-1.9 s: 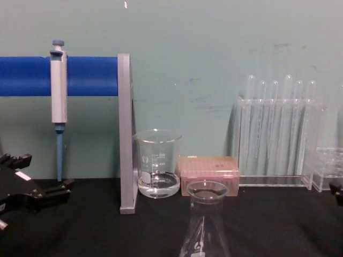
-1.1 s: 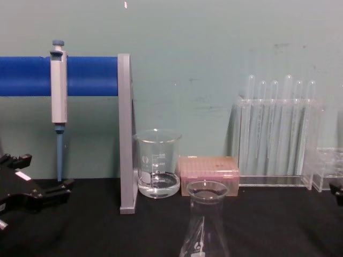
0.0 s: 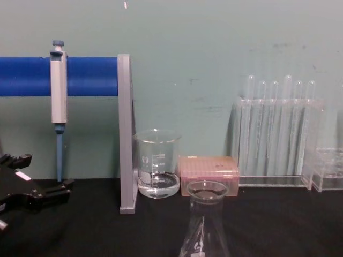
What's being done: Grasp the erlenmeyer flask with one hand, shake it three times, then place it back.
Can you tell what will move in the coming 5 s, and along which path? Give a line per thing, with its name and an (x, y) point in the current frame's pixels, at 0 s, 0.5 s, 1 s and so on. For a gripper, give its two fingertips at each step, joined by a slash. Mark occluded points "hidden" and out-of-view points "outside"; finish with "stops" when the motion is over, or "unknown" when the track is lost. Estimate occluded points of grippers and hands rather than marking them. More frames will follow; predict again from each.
robot's right gripper: outside (326, 199)/outside (285, 213)/(310, 176) (256, 231)/(276, 188) (228, 231)/(247, 189) (210, 229)/(229, 188) (198, 227)/(217, 187) (189, 222)/(208, 184) stops

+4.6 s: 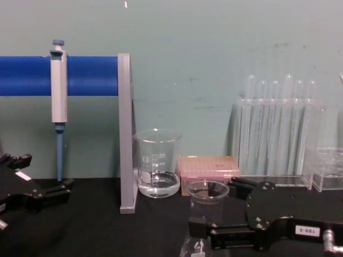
glass erlenmeyer flask: (205, 253) (206, 252) (206, 252) (206, 252) (207, 251) (206, 240) (217, 182) (232, 133) (231, 126) (193, 136) (173, 141)
robot's right gripper: (190, 222)/(209, 185) (190, 222)/(209, 186) (190, 219)/(206, 188) (194, 211)/(203, 194) (194, 211)/(203, 194) (195, 202)/(204, 186) (209, 141)/(221, 129) (227, 84)/(242, 76) (227, 81)/(241, 73) (182, 88)/(196, 79) (150, 91)/(165, 81)

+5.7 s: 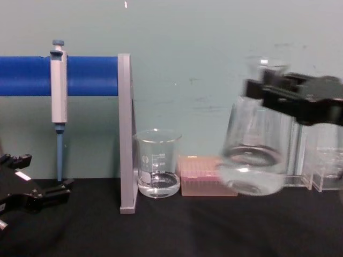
glass erlenmeyer flask: (257, 130) (327, 130) (286, 138) (205, 150) (174, 154) (228, 145) (317, 130) (333, 133) (266, 149) (204, 175) (200, 176)
robot's right gripper: (250, 84)/(265, 76) (323, 86)/(339, 79) (278, 94)/(293, 87) (183, 103)/(196, 94) (150, 107)/(164, 96) (214, 87)/(227, 79) (314, 85)/(329, 79) (329, 90)/outside (259, 103)/(272, 97) (194, 125)/(206, 115) (184, 128)/(196, 118)

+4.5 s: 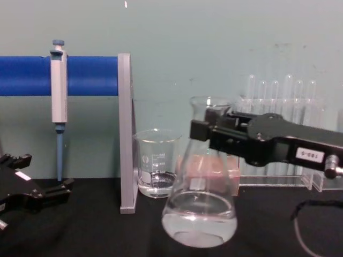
glass erlenmeyer flask: (204, 175) (200, 176) (201, 183) (209, 198) (213, 212) (212, 224) (212, 235) (213, 239) (215, 244) (216, 248) (217, 249)
robot's right gripper: (194, 125)/(206, 115) (184, 128)/(196, 118) (188, 128)/(200, 118) (198, 146)/(210, 135) (200, 168)/(211, 156) (198, 183)/(208, 169) (199, 190)/(209, 177) (199, 196)/(209, 182) (200, 201)/(210, 188) (202, 206)/(212, 193) (204, 207)/(213, 194)

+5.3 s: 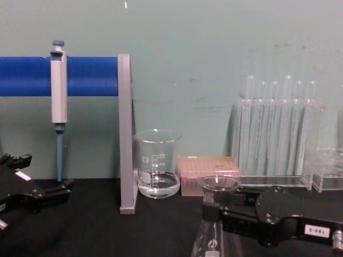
robot's right gripper: (204, 207)/(214, 194) (204, 208)/(214, 195) (202, 212)/(215, 193) (199, 218)/(220, 189) (199, 217)/(220, 188) (202, 226)/(223, 194) (234, 231)/(253, 200) (295, 186)/(319, 166) (294, 140)/(330, 130) (299, 170)/(338, 163) (297, 178)/(335, 171)

